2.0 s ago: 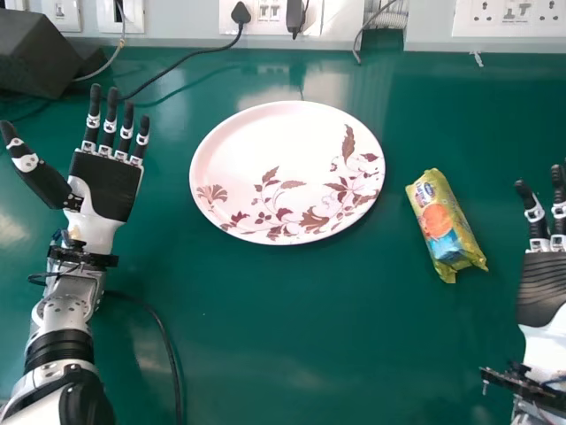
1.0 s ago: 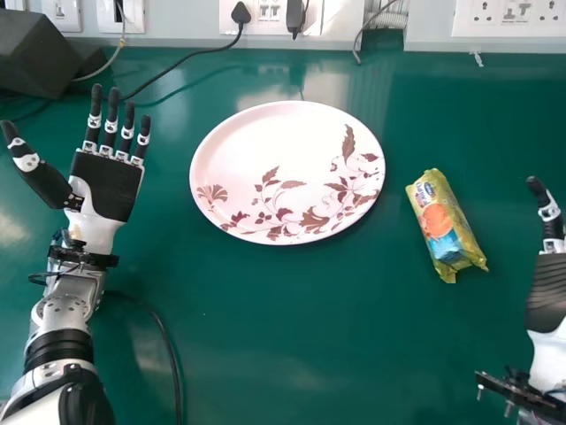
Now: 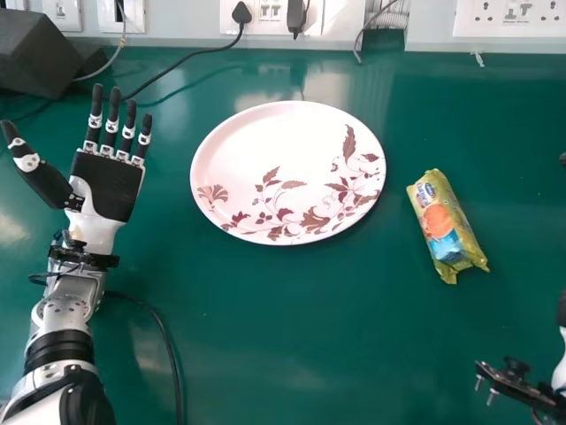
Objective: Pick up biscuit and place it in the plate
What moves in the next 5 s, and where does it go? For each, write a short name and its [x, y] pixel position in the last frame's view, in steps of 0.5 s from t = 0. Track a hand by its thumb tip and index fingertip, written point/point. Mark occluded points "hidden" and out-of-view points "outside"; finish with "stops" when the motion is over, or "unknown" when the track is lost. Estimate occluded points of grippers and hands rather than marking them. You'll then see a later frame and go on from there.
right robot hand: outside outside [514, 168]/[564, 119] [475, 174]/[559, 116] [459, 174]/[539, 118] [443, 174]/[519, 121] [430, 184]/[505, 135] [417, 194]/[491, 149] [404, 205]/[477, 163] [409, 213]/[479, 176] [412, 220]/[480, 190]

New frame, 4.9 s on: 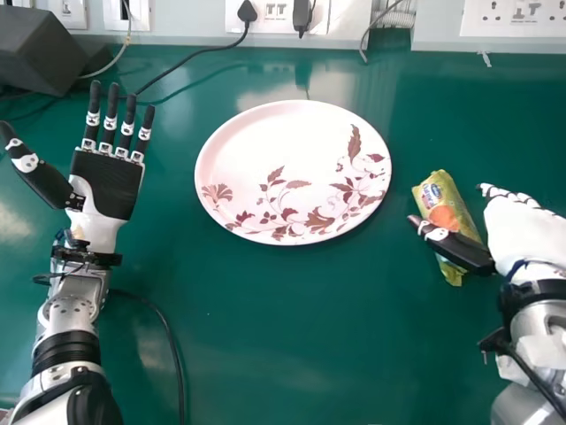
yellow biscuit packet: [451, 227] [451, 227] [451, 225] [446, 219] [447, 212] [451, 209] [453, 207] [453, 207] [454, 210] [457, 211] [464, 206]
left robot hand: [3, 124]/[96, 83] [2, 125]/[94, 83] [1, 126]/[93, 82] [0, 130]/[89, 82] [1, 128]/[91, 83] [0, 132]/[85, 83] [1, 136]/[82, 88] [1, 139]/[82, 92] [3, 140]/[86, 94] stops
right robot hand: [411, 219]/[479, 188] [417, 226]/[484, 199] [419, 229]/[485, 206] [409, 226]/[473, 203] [415, 217]/[466, 194] [429, 206]/[467, 189] [435, 199]/[471, 189] [436, 198]/[471, 189] [438, 201]/[473, 192] [442, 201]/[478, 193] [449, 196]/[487, 188]

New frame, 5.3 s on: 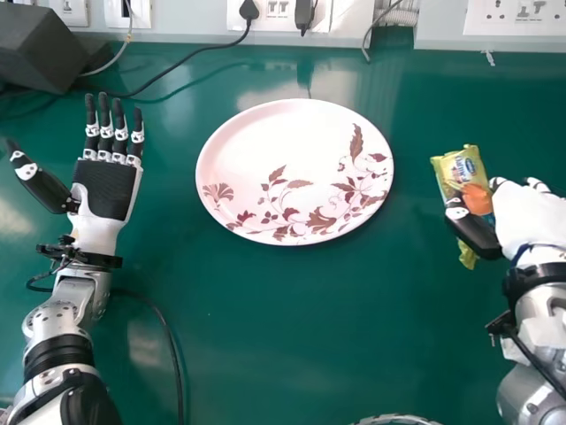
yellow biscuit packet: [469, 204] [474, 199] [476, 191] [480, 182] [483, 175] [481, 170] [476, 159] [457, 137] [434, 120] [412, 110] [390, 104]
left robot hand: [9, 141]/[89, 96] [10, 140]/[91, 96] [12, 139]/[92, 95] [12, 138]/[91, 94] [13, 137]/[89, 92] [16, 134]/[96, 90] [14, 131]/[97, 87] stops
right robot hand: [454, 193]/[492, 185] [459, 188]/[497, 179] [461, 180]/[500, 170] [463, 172]/[504, 159] [465, 165]/[508, 151] [465, 155]/[507, 144] [459, 144]/[502, 132] [440, 123]/[482, 108] [415, 107]/[456, 91] [394, 97]/[433, 80] [373, 94]/[410, 75]

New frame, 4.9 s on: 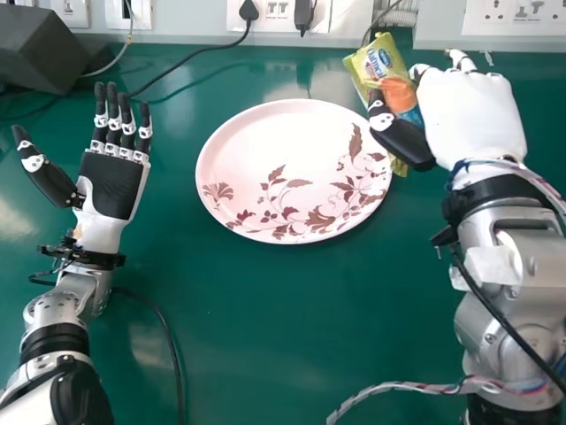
yellow biscuit packet: [394, 103] [375, 109] [353, 115] [337, 116] [329, 124] [321, 134] [315, 145] [312, 153] [309, 161] [308, 167] [309, 171]
left robot hand: [17, 128]/[99, 85] [16, 128]/[100, 84] [16, 127]/[101, 83] [14, 127]/[100, 82] [15, 126]/[101, 82] [16, 125]/[102, 82] [15, 125]/[101, 82] [16, 124]/[103, 82] [18, 123]/[105, 82] [21, 123]/[108, 83] [23, 124]/[114, 86]
right robot hand: [376, 92]/[414, 73] [359, 101]/[394, 81] [338, 108]/[370, 89] [321, 110]/[351, 90] [314, 119]/[342, 99] [307, 128]/[333, 109] [302, 141]/[327, 120] [300, 149]/[323, 130] [298, 156]/[320, 139] [296, 164]/[319, 146] [295, 170]/[320, 150]

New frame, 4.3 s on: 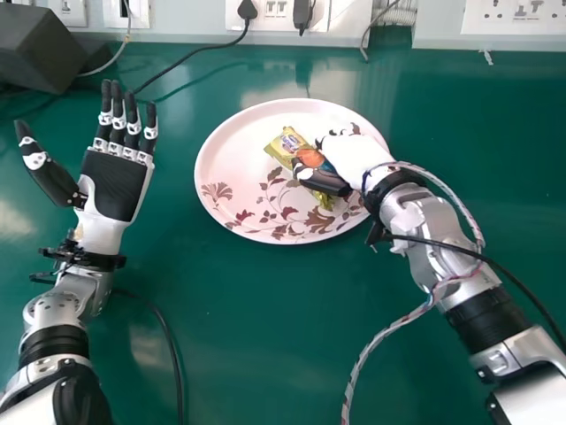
yellow biscuit packet: [307, 166] [309, 170] [310, 174] [310, 178] stops
left robot hand: [19, 123]/[106, 82] [22, 124]/[112, 85] [25, 124]/[118, 87] [21, 125]/[117, 88] [37, 129]/[132, 96] [47, 133]/[141, 100] [45, 134]/[140, 99] [45, 134]/[139, 100] [42, 135]/[136, 100] [39, 137]/[135, 101] [35, 138]/[133, 102]
right robot hand: [296, 161]/[318, 144] [296, 167]/[319, 148] [295, 173]/[320, 153] [294, 178]/[319, 155] [291, 176]/[316, 153] [287, 174]/[313, 148] [282, 168]/[313, 138] [280, 168]/[314, 131] [279, 164]/[315, 112] [287, 155]/[325, 94] [300, 145]/[336, 74]

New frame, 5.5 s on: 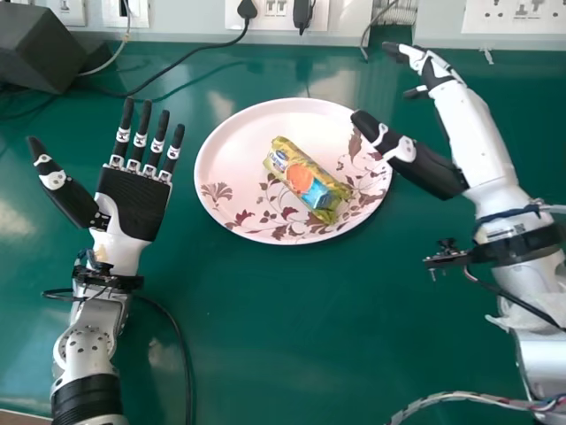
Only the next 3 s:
left robot hand: [32, 139]/[129, 101] [33, 139]/[130, 101] [34, 139]/[131, 101] [35, 140]/[131, 101] [39, 139]/[134, 101] [42, 132]/[138, 95] [44, 126]/[141, 89]
right robot hand: [356, 116]/[385, 46] [401, 120]/[421, 42] [477, 117]/[478, 32] [564, 128]/[553, 49] outside outside outside

